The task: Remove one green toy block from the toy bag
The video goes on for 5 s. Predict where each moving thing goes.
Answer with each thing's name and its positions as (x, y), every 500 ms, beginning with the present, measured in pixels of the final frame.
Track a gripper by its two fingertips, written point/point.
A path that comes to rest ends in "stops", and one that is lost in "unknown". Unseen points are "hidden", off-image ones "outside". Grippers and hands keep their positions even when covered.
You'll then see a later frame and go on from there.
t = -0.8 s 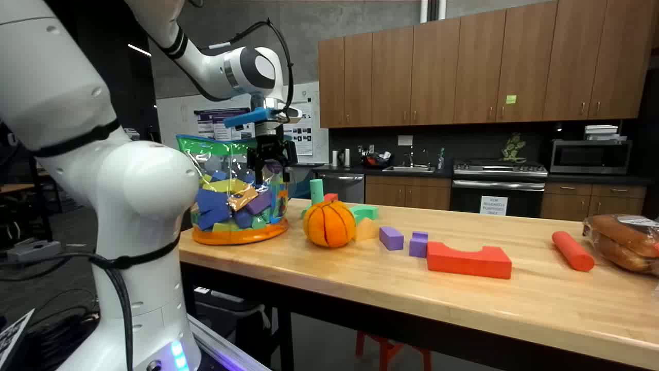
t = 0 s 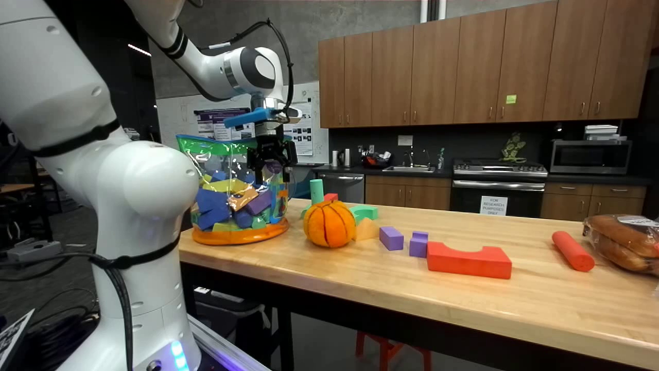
gripper: (286, 183)/(261, 186) (286, 184)/(261, 186) (281, 174)/(256, 176) (275, 131)/(254, 137) (274, 91)/(253, 103) (271, 90)/(250, 103) (267, 125)/(245, 133) (266, 157)/(244, 160) (275, 168)/(254, 170) (277, 181)/(257, 183) (278, 188)/(261, 191)

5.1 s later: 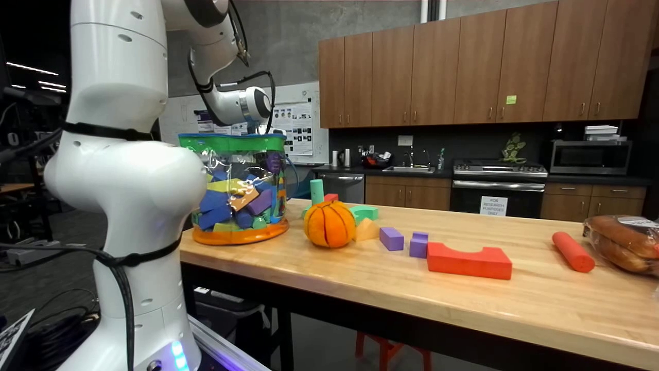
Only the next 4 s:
green toy block: hidden hidden hidden (273, 102) (296, 74) (316, 90) (326, 115) (332, 139) (340, 191)
gripper: (277, 188)/(261, 191) (274, 189)/(267, 191) (282, 163)/(276, 165) (275, 109)/(266, 114) (294, 64)/(284, 68) (321, 87)/(311, 87) (326, 119)/(317, 119) (334, 134)/(324, 134) (339, 135)/(324, 134)

